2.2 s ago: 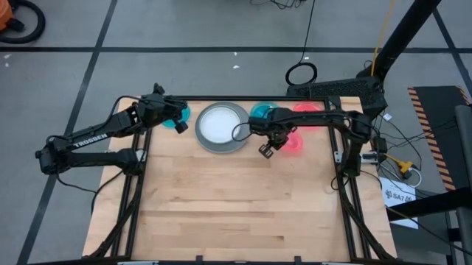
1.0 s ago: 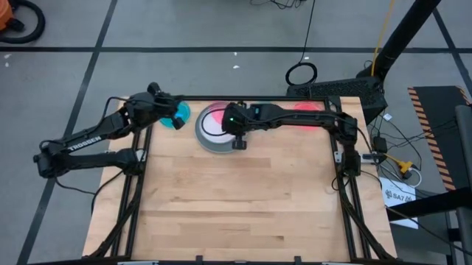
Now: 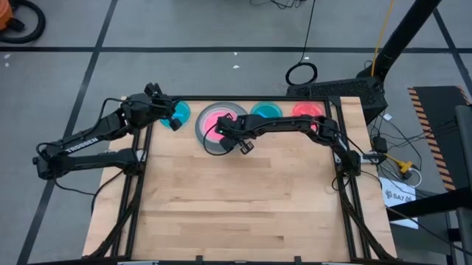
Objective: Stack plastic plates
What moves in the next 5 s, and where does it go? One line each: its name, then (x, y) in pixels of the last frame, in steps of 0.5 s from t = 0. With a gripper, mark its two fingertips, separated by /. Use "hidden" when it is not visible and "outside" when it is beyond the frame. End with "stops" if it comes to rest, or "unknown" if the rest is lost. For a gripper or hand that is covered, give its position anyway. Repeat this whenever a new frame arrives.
translucent red-pink plate: (308, 116) (308, 116) (308, 116) (308, 116) (308, 116) (308, 116) (308, 115) (308, 115) (304, 113) (294, 110) (261, 107)
robot's right gripper: (232, 134)/(231, 134) (231, 134)/(230, 133) (236, 130)/(235, 125) (265, 126)/(267, 122) (295, 124)/(298, 122) (293, 120)/(296, 118) (293, 121)/(296, 119) (295, 120)/(295, 120) (296, 122)/(296, 122) (290, 120)/(290, 120) (263, 118)/(263, 118)

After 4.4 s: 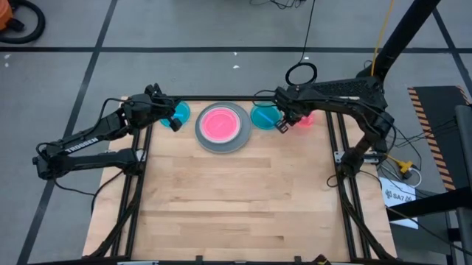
translucent red-pink plate: (300, 111) (268, 108) (234, 110) (221, 121) stops
robot's left gripper: (181, 99)/(182, 100) (181, 98)/(182, 99) (181, 97)/(182, 98) (181, 98)/(182, 99) (181, 98)/(182, 99) (181, 98)/(182, 99) (181, 98)/(182, 99) (182, 101)/(183, 102) (195, 115)/(195, 116) (181, 126)/(182, 127) (179, 122)/(179, 123)
robot's right gripper: (291, 120)/(291, 120) (271, 117)/(271, 117) (239, 122)/(239, 122) (229, 131)/(229, 131) (228, 134)/(228, 134) (227, 134)/(226, 132) (233, 133)/(232, 129) (246, 129)/(246, 125) (252, 110)/(253, 106) (258, 112)/(258, 109) (260, 112)/(261, 109)

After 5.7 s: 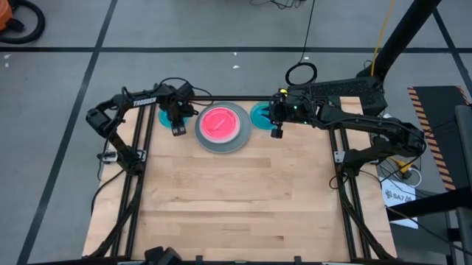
translucent teal plate: (174, 114) (174, 114) (174, 114) (174, 114) (173, 114) (173, 114) (173, 114) (172, 114) (186, 114) (204, 115) (218, 117)
robot's left gripper: (179, 123)/(180, 128) (180, 119)/(181, 126) (181, 121)/(182, 128) (180, 120)/(182, 127) (181, 119)/(183, 126) (180, 119)/(183, 126) (181, 122)/(183, 125) (180, 122)/(181, 123) (180, 121)/(181, 122) (199, 114)/(199, 114) (218, 133)/(218, 133)

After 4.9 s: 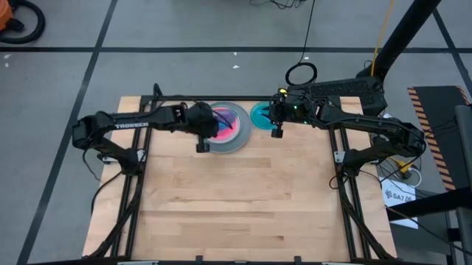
robot's left gripper: (215, 132)/(215, 132) (217, 132)/(217, 133) (216, 131)/(216, 132) (216, 129)/(216, 132) (214, 132)/(214, 135) (209, 121)/(209, 125) (209, 113)/(209, 116) (205, 107)/(206, 110) stops
robot's right gripper: (261, 113)/(261, 109) (261, 113)/(262, 109) (261, 113)/(262, 109) (261, 113)/(262, 109) (261, 114)/(263, 110) (265, 110)/(267, 108) (283, 110)/(286, 109) (277, 111)/(283, 110) (275, 112)/(280, 111) (276, 111)/(277, 111) (277, 107)/(277, 107)

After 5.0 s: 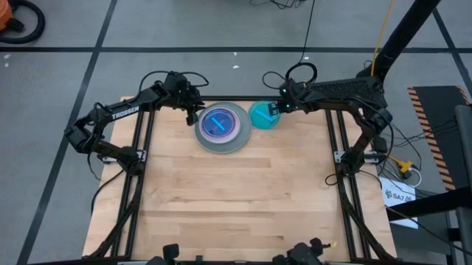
translucent teal plate: (264, 115) (265, 107) (251, 108) (235, 112) (220, 119) (218, 121) stops
robot's left gripper: (205, 105)/(205, 108) (205, 105)/(205, 108) (206, 103)/(206, 106) (207, 97)/(208, 101) (200, 87)/(202, 90) (199, 87)/(200, 90) (204, 104)/(205, 107) (190, 118)/(190, 120) (169, 131)/(169, 133) (175, 142)/(175, 144) (184, 147)/(184, 149)
robot's right gripper: (277, 107)/(277, 107) (279, 100)/(279, 100) (267, 100)/(267, 100) (250, 101)/(250, 101) (235, 106)/(235, 106) (230, 111)/(231, 111) (231, 114)/(234, 111) (253, 133)/(254, 130) (275, 138)/(276, 135) (284, 143)/(284, 141) (283, 145)/(283, 143)

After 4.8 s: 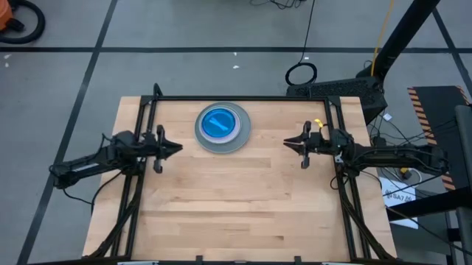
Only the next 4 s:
robot's right gripper: (283, 144)/(284, 142) (283, 147)/(283, 145) (287, 148)/(287, 146) (291, 150)/(291, 148) (295, 144)/(295, 142) stops

